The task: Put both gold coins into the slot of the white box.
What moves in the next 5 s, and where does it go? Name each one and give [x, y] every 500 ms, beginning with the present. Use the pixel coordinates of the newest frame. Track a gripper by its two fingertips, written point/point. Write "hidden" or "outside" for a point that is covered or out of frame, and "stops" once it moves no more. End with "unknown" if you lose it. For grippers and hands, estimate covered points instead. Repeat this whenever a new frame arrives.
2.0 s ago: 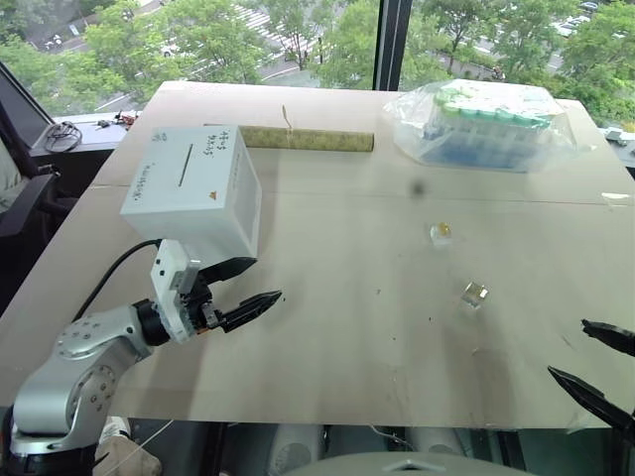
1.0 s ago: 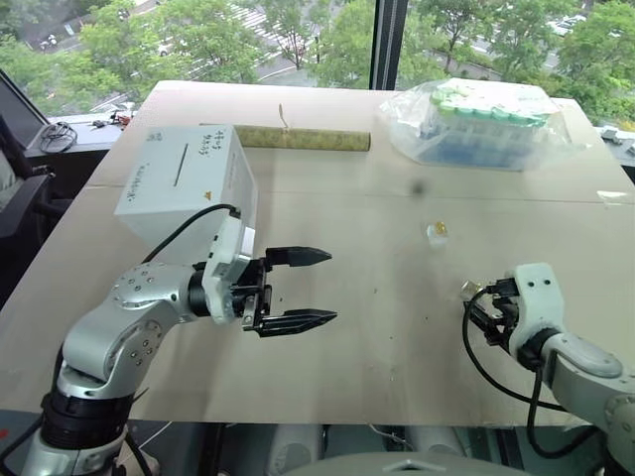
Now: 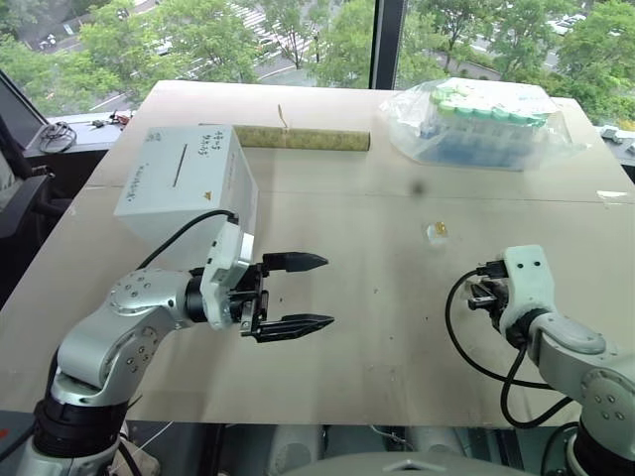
gold coin: hidden hidden hidden [449, 228] [418, 198] [396, 210] [386, 211] [385, 216] [386, 217] [307, 126] [211, 96]
left gripper: [328, 262]/[334, 319] [323, 259]/[331, 316] [323, 246]/[333, 299] [329, 206]/[348, 248] [348, 178]/[363, 213] [368, 191]/[373, 212] [380, 200]/[382, 216] [379, 209]/[382, 218] [379, 213]/[382, 219] [301, 126]/[306, 130] [208, 98]/[213, 100]
right gripper: [470, 286]/[488, 280] [473, 283]/[481, 280] [470, 277]/[475, 274] [449, 232]/[454, 227] [419, 202]/[424, 196] [398, 213]/[402, 207] [387, 216]/[391, 208] [386, 220]/[390, 212] [379, 234]/[392, 201] [420, 226]/[435, 170] [449, 201]/[459, 136]

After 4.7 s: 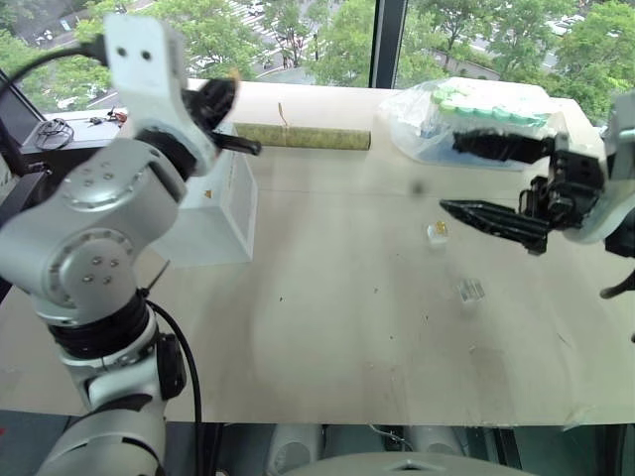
gold coin: [234, 78] [196, 108] [158, 138] [168, 152] [177, 157] hidden hidden hidden hidden hidden hidden
left gripper: [230, 79]/[236, 82] [193, 111]/[198, 113] [156, 142]/[160, 143] [166, 154]/[170, 155] [170, 158]/[182, 160] [191, 166]/[217, 174] [320, 209]/[337, 235] [328, 225]/[342, 251] [328, 224]/[342, 250] stops
right gripper: [440, 202]/[452, 139] [455, 199]/[463, 135] [471, 196]/[473, 131] [469, 201]/[471, 139] [468, 206]/[469, 143] [461, 213]/[469, 155] [434, 229]/[464, 202] [434, 225]/[457, 211] [439, 224]/[454, 217] [442, 224]/[448, 219] [440, 223]/[446, 220]

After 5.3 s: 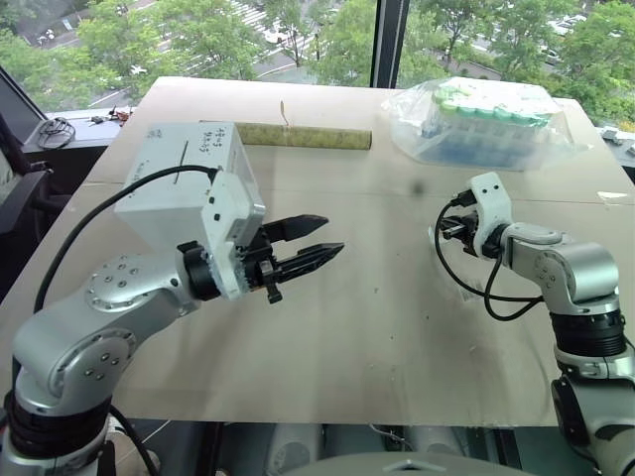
gold coin: hidden hidden hidden hidden [443, 229] [443, 229] [443, 229] [443, 229] [443, 229] [437, 218] [423, 209]
left gripper: [329, 219]/[344, 244] [328, 219]/[344, 243] [327, 218]/[343, 243] [329, 221]/[345, 245] [330, 220]/[346, 244] [327, 212]/[342, 234] [327, 213]/[342, 235] [327, 213]/[342, 235] [327, 213]/[342, 236] [331, 205]/[346, 228] [360, 198]/[368, 217]
right gripper: [440, 223]/[444, 220] [439, 224]/[444, 221] [439, 225]/[443, 221] [439, 225]/[444, 221] [442, 222]/[446, 218] [442, 219]/[455, 212] [435, 229]/[452, 221] [436, 230]/[451, 223] [438, 230]/[447, 226] [435, 219]/[441, 215] [422, 212]/[427, 206]

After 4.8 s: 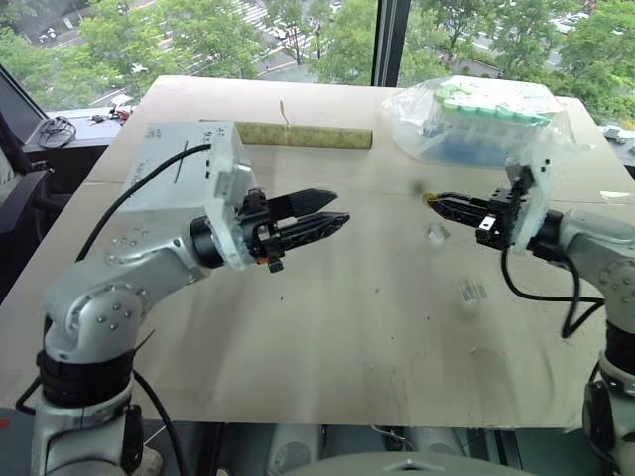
gold coin: [430, 200] [414, 223] [407, 221] [397, 223] [399, 225] [398, 220] [350, 156] [246, 105] [188, 125] [177, 141] [179, 146]
left gripper: [337, 195]/[350, 216] [393, 202]/[395, 219] [395, 211]/[395, 229] [393, 215]/[395, 234] [394, 221]/[397, 233] [390, 219]/[394, 227] [343, 159]/[347, 165] [242, 110]/[247, 113] [186, 129]/[190, 131] [175, 144]/[179, 145] [177, 150]/[181, 151]
right gripper: [429, 203]/[435, 197] [412, 226]/[417, 218] [406, 224]/[411, 215] [396, 229]/[401, 217] [398, 232]/[403, 220] [399, 244]/[407, 214] [419, 232]/[432, 169] [479, 194]/[486, 125] [501, 193]/[500, 123] [497, 198]/[496, 127] [495, 200]/[495, 130]

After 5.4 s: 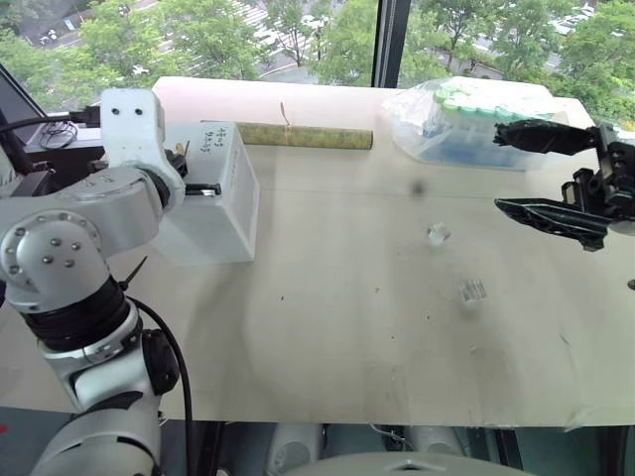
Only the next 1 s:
left gripper: [178, 155]/[182, 156] [185, 145]/[205, 147] [236, 109]/[265, 113]
right gripper: [494, 201]/[494, 132] [490, 204]/[492, 138] [481, 211]/[488, 152]

